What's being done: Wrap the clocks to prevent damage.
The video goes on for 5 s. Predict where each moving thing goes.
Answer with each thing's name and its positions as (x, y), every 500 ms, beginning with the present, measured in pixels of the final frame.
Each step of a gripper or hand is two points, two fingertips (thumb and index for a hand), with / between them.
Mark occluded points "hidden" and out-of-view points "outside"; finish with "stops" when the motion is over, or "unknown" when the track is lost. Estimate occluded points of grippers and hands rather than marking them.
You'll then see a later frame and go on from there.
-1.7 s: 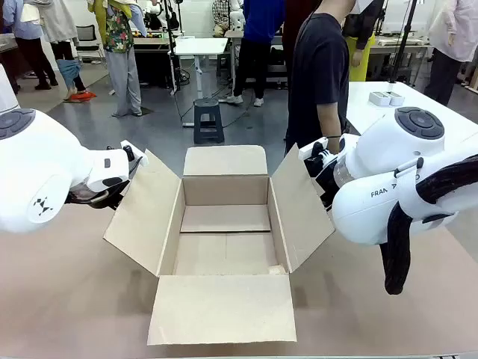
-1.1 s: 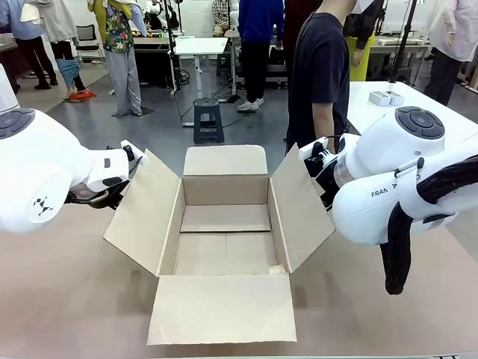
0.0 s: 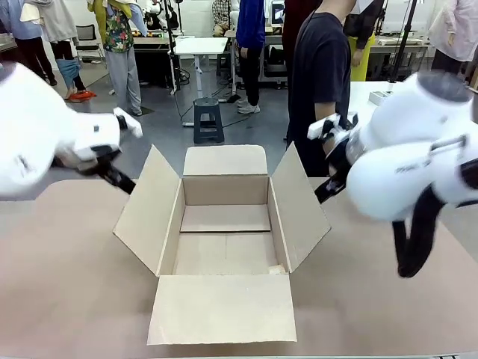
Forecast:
small white clock: (379, 99) hidden hidden hidden hidden hidden hidden hidden (407, 120) stops
small white clock: (394, 98) hidden hidden hidden hidden hidden hidden hidden (422, 120) stops
bubble wrap: hidden hidden hidden hidden hidden (403, 123) (410, 127) (415, 129) (415, 129) (415, 127) (414, 124)
hand on the left: outside outside outside outside outside (444, 108)/(451, 113) (450, 113)/(455, 118) outside outside (444, 133)/(450, 138) (445, 130)/(451, 135)
robot's left gripper: (139, 202)/(114, 185) (108, 139)/(85, 122) (105, 133)/(82, 117) (105, 129)/(83, 116) (100, 120)/(80, 111) (105, 80)/(98, 77) (93, 94)/(94, 93) (87, 99)/(87, 98) (68, 106)/(77, 104) (67, 107)/(76, 105) (79, 109)/(80, 109)
robot's right gripper: (338, 189)/(312, 206) (379, 133)/(347, 151) (380, 133)/(347, 152) (385, 127)/(351, 142) (384, 117)/(351, 126) (373, 76)/(351, 79) (376, 107)/(389, 107) (389, 115)/(403, 113) (407, 110)/(422, 108) (408, 111)/(423, 109) (406, 113)/(409, 112)

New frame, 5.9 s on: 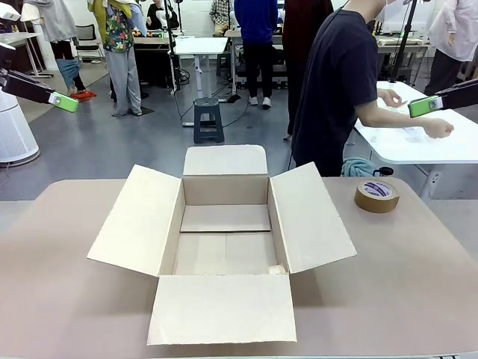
bubble wrap: (412, 120) (411, 120) (409, 120) (407, 120) hidden hidden hidden hidden hidden hidden (392, 118)
robot's left gripper: (76, 107)/(76, 107) (72, 106)/(72, 106) (76, 107)/(76, 107) (110, 145)/(110, 144) (115, 183)/(115, 183) (114, 183)/(114, 183) (118, 186)/(118, 186) (123, 196)/(123, 196) (131, 201)/(131, 201) (128, 214)/(128, 214) (131, 235)/(131, 235)
robot's right gripper: (409, 112)/(409, 112) (410, 114)/(411, 114) (402, 108)/(402, 108) (343, 134)/(343, 134) (344, 184)/(344, 184) (344, 181)/(344, 181) (321, 191)/(321, 191) (323, 205)/(323, 205) (312, 208)/(311, 208) (315, 222)/(315, 222) (314, 235)/(314, 235)

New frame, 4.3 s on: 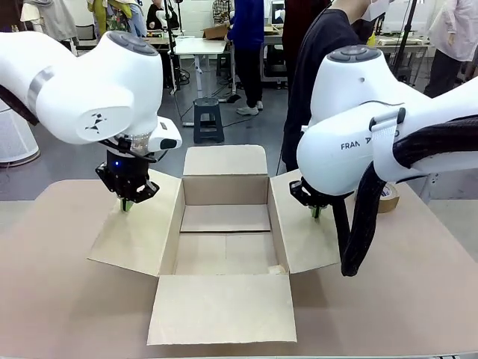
small white clock: hidden hidden hidden hidden hidden hidden (251, 127) (223, 158) (214, 233) stops
small white clock: hidden hidden hidden hidden hidden hidden (275, 127) (248, 158) (238, 233) stops
bubble wrap: hidden (393, 117) (390, 118) (367, 119) (345, 119) (315, 120) (263, 125) (235, 156) (226, 230) stops
hand on the left: outside outside outside outside outside (299, 111)/(305, 118) (243, 108)/(238, 117) (214, 133)/(206, 146) (204, 188)/(197, 204) (196, 151)/(195, 173) outside
hand on the right: outside outside outside outside outside (312, 110)/(320, 115) (283, 111)/(287, 122) (255, 134)/(265, 147) (234, 190)/(248, 208) (245, 150)/(246, 171) outside
robot's left gripper: (127, 207)/(127, 207) (130, 227)/(130, 227) (137, 244)/(137, 244) stops
robot's right gripper: (315, 214)/(315, 214) (314, 232)/(314, 232) stops

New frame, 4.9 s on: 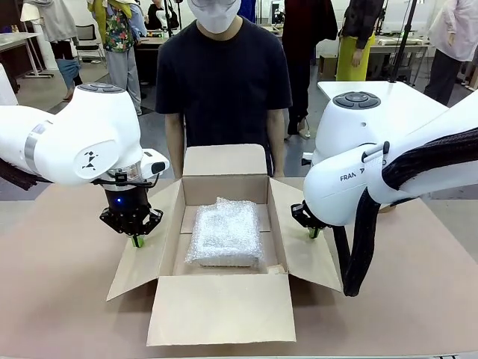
hand on the left: outside outside outside outside outside (220, 154)/(214, 162) (208, 176)/(201, 191) (182, 238)/(177, 251) (187, 234)/(182, 255) outside outside
hand on the right: outside outside outside outside (261, 156)/(264, 166) (239, 169)/(246, 181) (230, 175)/(239, 188) (229, 176)/(240, 189) (227, 191)/(245, 204) (228, 204)/(250, 220) (231, 210)/(253, 230)
robot's left gripper: (139, 245)/(139, 245) (139, 245)/(139, 245) (113, 212)/(113, 212) (66, 182)/(66, 182) (58, 191)/(58, 191) (30, 176)/(30, 176) (30, 180)/(30, 179) (30, 180)/(30, 179) (30, 180)/(30, 179) (30, 180)/(30, 180) (35, 178)/(35, 178)
robot's right gripper: (313, 235)/(313, 235) (313, 235)/(313, 235) (349, 215)/(349, 215) (406, 193)/(405, 193) (405, 195)/(405, 195) (436, 196)/(436, 196) stops

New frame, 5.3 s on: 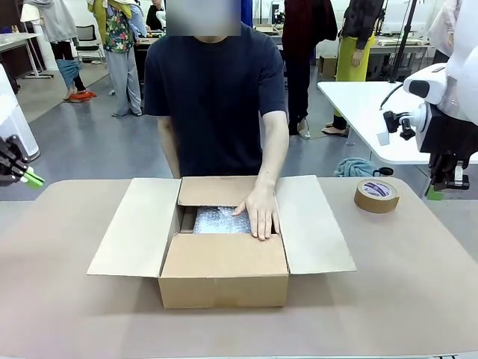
cardboard box: (223, 241) (223, 241) (223, 241) (223, 241) (223, 241) (224, 239) (229, 237) (239, 239) (244, 241) stops
hand on the right: (233, 214)/(255, 236) (233, 214)/(255, 236) (233, 213)/(255, 236) (233, 210)/(255, 236) (232, 209)/(255, 236) (232, 210)/(254, 236) (232, 211)/(254, 236) (232, 212)/(253, 236) (233, 208)/(252, 231) (240, 191)/(254, 207) (250, 174)/(258, 184)
robot's left gripper: (39, 184)/(39, 183) (72, 212)/(72, 212) (69, 214)/(69, 213) (82, 231)/(82, 231) (121, 233)/(121, 233) (146, 222)/(146, 222) (155, 208)/(156, 208) (185, 208)/(185, 208) (197, 216)/(197, 216) stops

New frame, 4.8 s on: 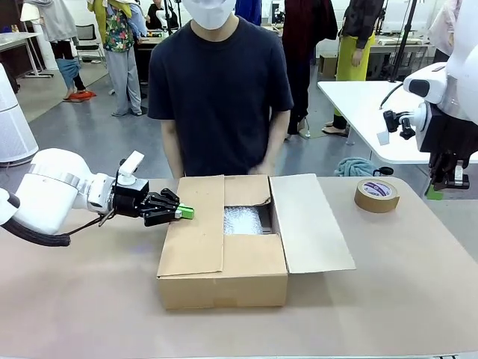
cardboard box: (243, 241) (243, 241) (243, 241) (243, 241) (243, 241) (243, 241) (243, 241) (243, 240) (241, 237) (237, 235) (228, 238)
robot's right gripper: (433, 196)/(433, 196) (433, 196)/(433, 196) (422, 193)/(422, 193) (406, 197)/(406, 197) (352, 211)/(352, 212) (355, 211)/(355, 212) (354, 217)/(354, 217) (340, 223)/(341, 223) (321, 218)/(321, 219) (314, 195)/(314, 195) (283, 205)/(283, 205)

